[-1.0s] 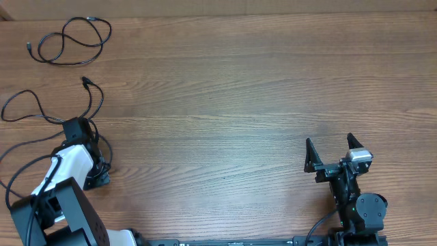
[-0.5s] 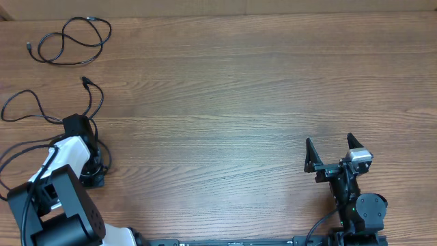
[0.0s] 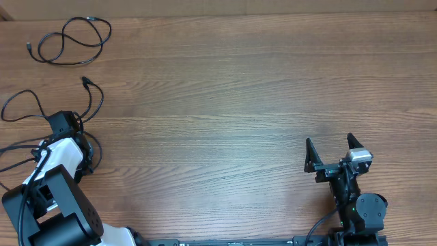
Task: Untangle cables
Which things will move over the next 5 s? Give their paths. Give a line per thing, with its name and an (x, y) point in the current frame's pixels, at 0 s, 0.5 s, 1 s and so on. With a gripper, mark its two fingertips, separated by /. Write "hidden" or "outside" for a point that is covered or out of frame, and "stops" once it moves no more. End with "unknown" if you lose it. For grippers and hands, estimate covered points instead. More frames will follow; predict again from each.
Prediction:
robot's left gripper: (70, 176)/(73, 170) (64, 191)/(84, 164) (98, 158)/(123, 132) (99, 189)/(126, 162) (98, 184)/(127, 160) (121, 138)/(159, 145) (119, 144)/(159, 154) (121, 142)/(160, 151) (118, 137)/(159, 144) (117, 139)/(155, 143) (110, 140)/(148, 140)

